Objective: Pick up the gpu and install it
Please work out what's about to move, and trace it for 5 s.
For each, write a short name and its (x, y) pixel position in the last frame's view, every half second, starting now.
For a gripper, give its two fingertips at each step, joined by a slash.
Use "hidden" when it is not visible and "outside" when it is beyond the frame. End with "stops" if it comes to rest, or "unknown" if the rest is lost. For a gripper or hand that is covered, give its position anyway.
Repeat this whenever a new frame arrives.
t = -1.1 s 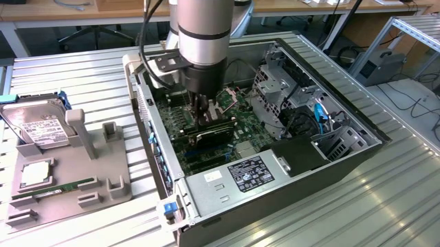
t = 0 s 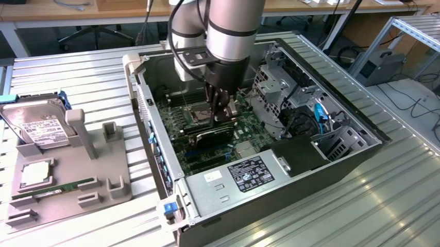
gripper: (215, 123)/(215, 123) (215, 123)/(215, 123) (214, 124)/(214, 125) (205, 128)/(206, 128) (200, 130)/(200, 130) (199, 132)/(199, 132) (198, 133)/(198, 133) stops

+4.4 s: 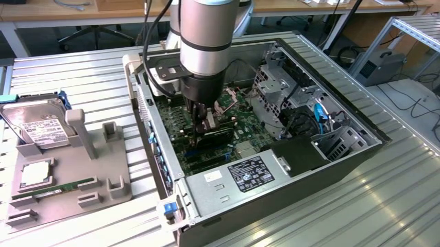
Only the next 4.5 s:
gripper: (196, 135)/(196, 135) (196, 135)/(196, 136) (196, 135)/(196, 136) (197, 134)/(197, 134) (198, 131)/(198, 131) (206, 129)/(206, 129) (216, 126)/(216, 126) (222, 124)/(222, 125) stops

